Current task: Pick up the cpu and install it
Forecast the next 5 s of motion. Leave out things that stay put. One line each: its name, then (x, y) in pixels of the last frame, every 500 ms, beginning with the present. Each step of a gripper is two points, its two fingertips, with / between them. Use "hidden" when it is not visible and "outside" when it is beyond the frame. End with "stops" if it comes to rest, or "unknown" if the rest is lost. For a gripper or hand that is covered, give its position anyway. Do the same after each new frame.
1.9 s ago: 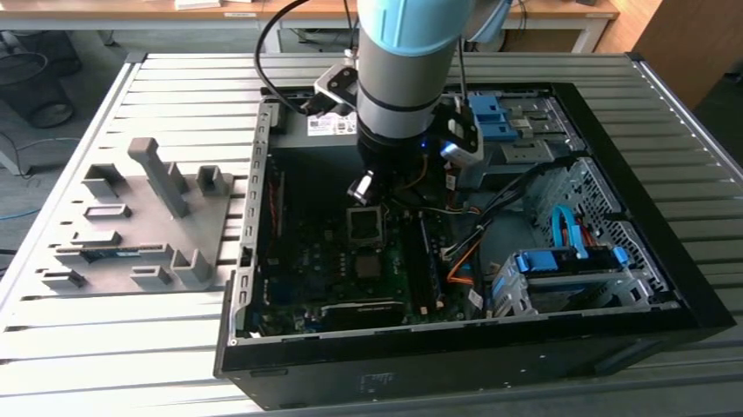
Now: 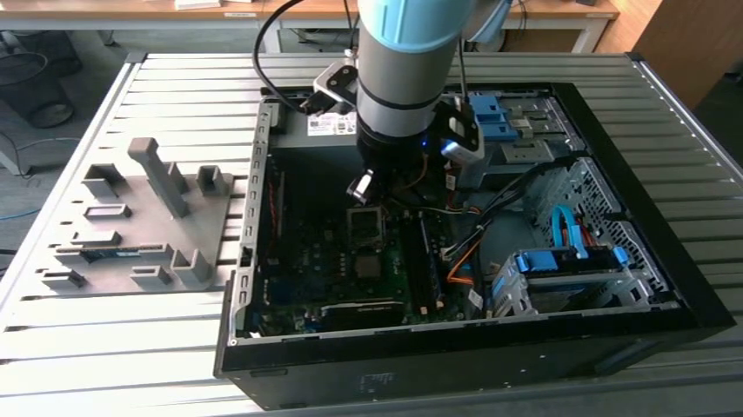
metal CPU socket cover: (365, 226) (365, 226) (365, 226) (365, 227) (365, 230) (366, 233) (366, 245) (367, 265) stops
gripper: (384, 195)/(383, 195) (384, 197)/(384, 197) (384, 198)/(384, 198) (384, 200)/(384, 200) (385, 206)/(384, 206) (386, 216)/(386, 216) (387, 226)/(387, 226) (387, 231)/(387, 231) (387, 231)/(387, 231) (388, 222)/(388, 222) (388, 215)/(388, 215)

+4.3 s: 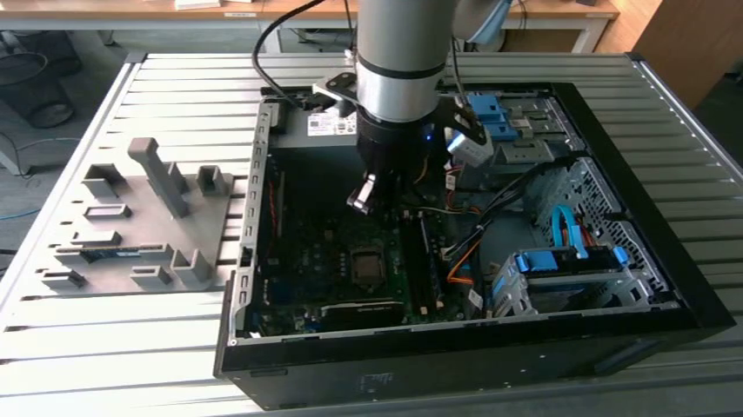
gripper: (388, 226)/(388, 226) (388, 218)/(388, 218) (388, 214)/(388, 214) (392, 214)/(392, 214) (392, 214)/(392, 214) (392, 215)/(392, 215) (392, 215)/(392, 215) (397, 215)/(397, 215) (413, 214)/(413, 214) (413, 208)/(413, 208) (408, 204)/(408, 204)

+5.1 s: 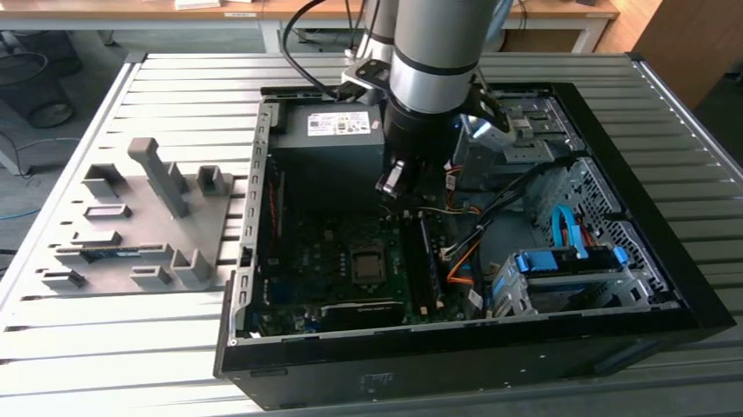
gripper: (406, 204)/(406, 204) (396, 206)/(396, 206) (394, 209)/(394, 209) (393, 214)/(393, 215) (391, 221)/(391, 222) (391, 224)/(391, 224) (391, 226)/(391, 226) (391, 228)/(391, 228) (391, 230)/(391, 230) (391, 236)/(391, 236) (391, 244)/(391, 244)

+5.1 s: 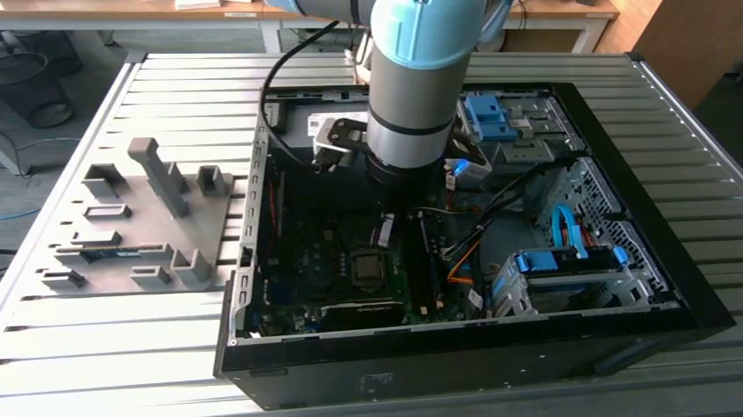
metal socket locking lever: (385, 240) (385, 243) (386, 247) (386, 251) (386, 254) (387, 258) (387, 262) (388, 266) stops
gripper: (391, 245)/(391, 245) (391, 250)/(391, 250) (392, 254)/(392, 254) (392, 258)/(392, 258) (392, 263)/(392, 264) (393, 268)/(393, 268) (393, 273)/(393, 273) (394, 278)/(394, 278) (394, 282)/(394, 282) stops

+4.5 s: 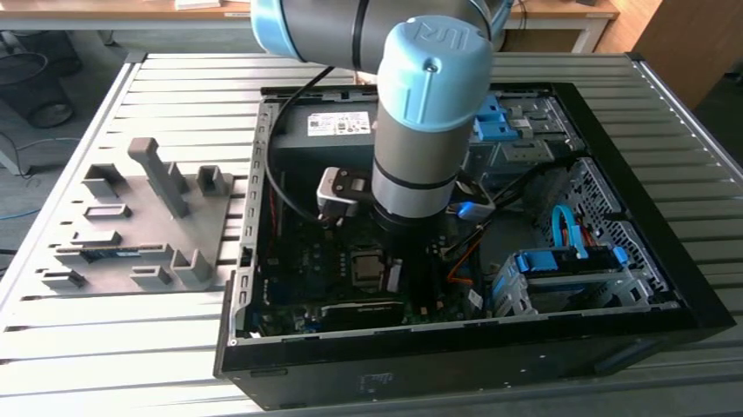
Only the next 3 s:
gripper: (396, 283)/(396, 283) (398, 283)/(398, 284) (398, 281)/(398, 282) (398, 279)/(398, 279) (399, 275)/(399, 275) (400, 270)/(400, 270) (401, 268)/(401, 268)

